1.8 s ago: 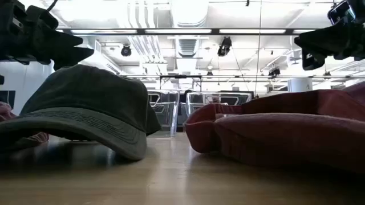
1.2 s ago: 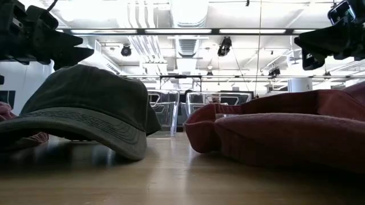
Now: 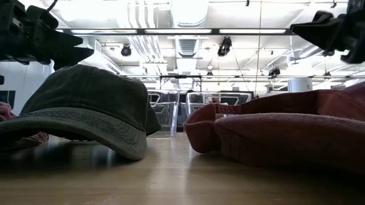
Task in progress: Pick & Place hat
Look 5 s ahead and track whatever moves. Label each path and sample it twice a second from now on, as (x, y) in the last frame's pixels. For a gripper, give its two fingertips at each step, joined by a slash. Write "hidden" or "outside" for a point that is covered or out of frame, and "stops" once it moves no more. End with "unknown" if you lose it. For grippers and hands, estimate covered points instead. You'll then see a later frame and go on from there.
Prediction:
maroon baseball cap: (285, 129) (285, 129) (285, 129) (285, 129) (285, 129) (283, 129) (279, 131) (269, 124) (269, 100) (269, 96) (267, 99)
robot's left gripper: (92, 57)/(82, 48) (92, 57)/(82, 48) (92, 57)/(82, 47) (92, 57)/(82, 48) (92, 57)/(82, 48) (92, 57)/(82, 48) (92, 57)/(82, 48) (92, 58)/(82, 48) (92, 57)/(83, 48) (94, 24)/(87, 6) (111, 54)/(114, 36)
robot's right gripper: (292, 29)/(290, 29) (304, 7)/(300, 11) (293, 4)/(291, 9) (279, 40)/(280, 44) (352, 55)/(359, 65) outside (303, 114)/(322, 131) (293, 117)/(294, 117) (288, 74)/(288, 75) (293, 92)/(293, 92) (286, 88)/(286, 88)

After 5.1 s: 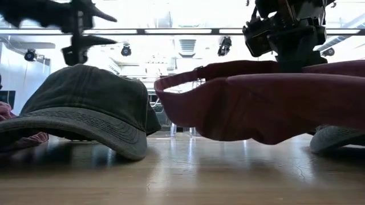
maroon baseball cap: (267, 100) (263, 96) (255, 91) (231, 89) (222, 102) (232, 110) (238, 116) (238, 118) (238, 118) (239, 119) (241, 123)
robot's left gripper: (122, 51)/(125, 33) (150, 75)/(152, 58) (174, 85)/(177, 70) (211, 78)/(216, 60) (216, 116)/(225, 105) (214, 142)/(226, 136) (213, 143)/(225, 138) (214, 141)/(226, 136) (221, 127)/(234, 120) (226, 129)/(239, 122) (224, 124)/(237, 117)
robot's right gripper: (285, 87)/(285, 87) (276, 85)/(277, 86) (267, 81)/(267, 81) (236, 78)/(236, 78) (224, 73)/(224, 73) (235, 79)/(236, 80) (256, 80)/(263, 92) (242, 64)/(257, 79) (233, 81)/(248, 96) (232, 81)/(244, 94) (237, 100)/(248, 108)

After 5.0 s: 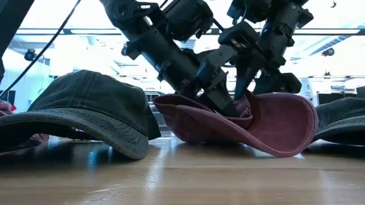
maroon baseball cap: (241, 123) (244, 121) (248, 126) (253, 126) (258, 127) (266, 127) (272, 126) stops
dark green baseball cap: (80, 113) (80, 113) (80, 113) (80, 113) (74, 117) (74, 117) (74, 117) (74, 117) (71, 120) (67, 124) (66, 126)
grey baseball cap: (343, 123) (343, 123) (346, 123) (346, 123) (347, 123) (350, 123) stops
robot's left gripper: (224, 124)/(237, 117) (216, 127)/(224, 124) (202, 117)/(204, 116) (171, 103)/(171, 103) (169, 115)/(171, 112) (190, 111)/(193, 108) (180, 119)/(180, 118) (166, 114)/(167, 112) (146, 130)/(141, 129) (164, 135)/(160, 132) (169, 125)/(166, 121)
robot's right gripper: (237, 100)/(248, 108) (242, 93)/(246, 97) (258, 106)/(259, 106) (257, 104)/(263, 110) (263, 107)/(269, 113) (262, 109)/(268, 114) (274, 108)/(279, 113) (285, 75)/(291, 88) (301, 39)/(301, 57) (305, 69)/(307, 83) (226, 63)/(238, 77)

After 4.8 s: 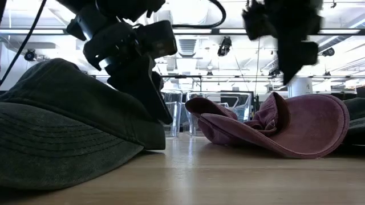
maroon baseball cap: (274, 125) (275, 126) (275, 127) (274, 127) (267, 128) (263, 128) stops
dark green baseball cap: (65, 126) (67, 125) (68, 124) (69, 123) (68, 123) (68, 123) (68, 123) (68, 123) (74, 128) (66, 131) (66, 126)
robot's left gripper: (170, 121)/(166, 118) (170, 125)/(173, 124) (189, 112)/(195, 107) (190, 118)/(195, 112) (190, 109)/(194, 100) (152, 93)/(152, 84) (142, 84)/(140, 71) (135, 71)/(141, 50) (140, 70)/(153, 42) (123, 133)/(140, 121) (154, 21)/(170, 0)
robot's right gripper: (276, 69)/(281, 83) (214, 98)/(227, 107) (233, 130)/(244, 134) (223, 129)/(233, 135) (218, 124)/(228, 131) (220, 86)/(227, 97) (219, 34)/(223, 51) (270, 5)/(261, 25) (294, 5)/(284, 24) (287, 35)/(282, 50) (278, 37)/(274, 52)

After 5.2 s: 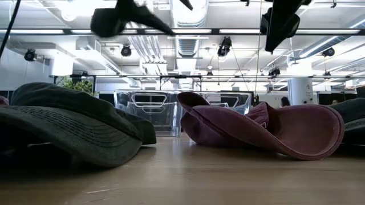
maroon baseball cap: (263, 128) (263, 128) (263, 128) (266, 127) (279, 124) (285, 124) stops
dark green baseball cap: (67, 124) (67, 128) (73, 129) (90, 128) (109, 128) (115, 127) (97, 128) (86, 128) (78, 128) stops
robot's left gripper: (175, 35)/(192, 13) (169, 110)/(193, 88) (184, 137)/(207, 121) (183, 133)/(205, 119) (215, 108)/(233, 90) (218, 111)/(235, 96) (191, 137)/(203, 130) (191, 137)/(202, 130) (169, 84)/(172, 72) outside outside
robot's right gripper: (274, 35)/(270, 50) (276, 56)/(276, 70) (249, 61)/(257, 79) (239, 103)/(248, 112) (251, 72)/(255, 91) (254, 76)/(262, 95) (290, 64)/(298, 82) (334, 87)/(349, 97) (273, 60)/(285, 77) (247, 81)/(264, 89) (227, 89)/(258, 88)

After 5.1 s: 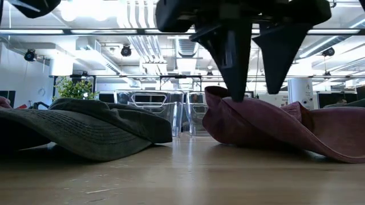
maroon baseball cap: (285, 125) (285, 126) (285, 128) (273, 123) (221, 97) (195, 63) (191, 42) (197, 72) (198, 92) (209, 96) (227, 99)
dark green baseball cap: (78, 128) (78, 128) (78, 128) (78, 128) (79, 128) (83, 127) (84, 127) (76, 128) (69, 129) stops
robot's left gripper: (40, 4)/outside (32, 10)/outside (28, 27)/outside (29, 27)/outside (27, 27)/outside (32, 26)/outside (32, 27)/outside (48, 3)/outside (128, 15)/outside (164, 57)/(163, 36) (177, 68)/(179, 52)
robot's right gripper: (241, 100)/(273, 93) (227, 122)/(257, 113) (222, 116)/(240, 111) (235, 128)/(246, 122) (172, 25)/(172, 26) outside outside (228, 76)/(228, 77) (231, 92)/(232, 99) (230, 74)/(233, 96) (246, 66)/(253, 88)

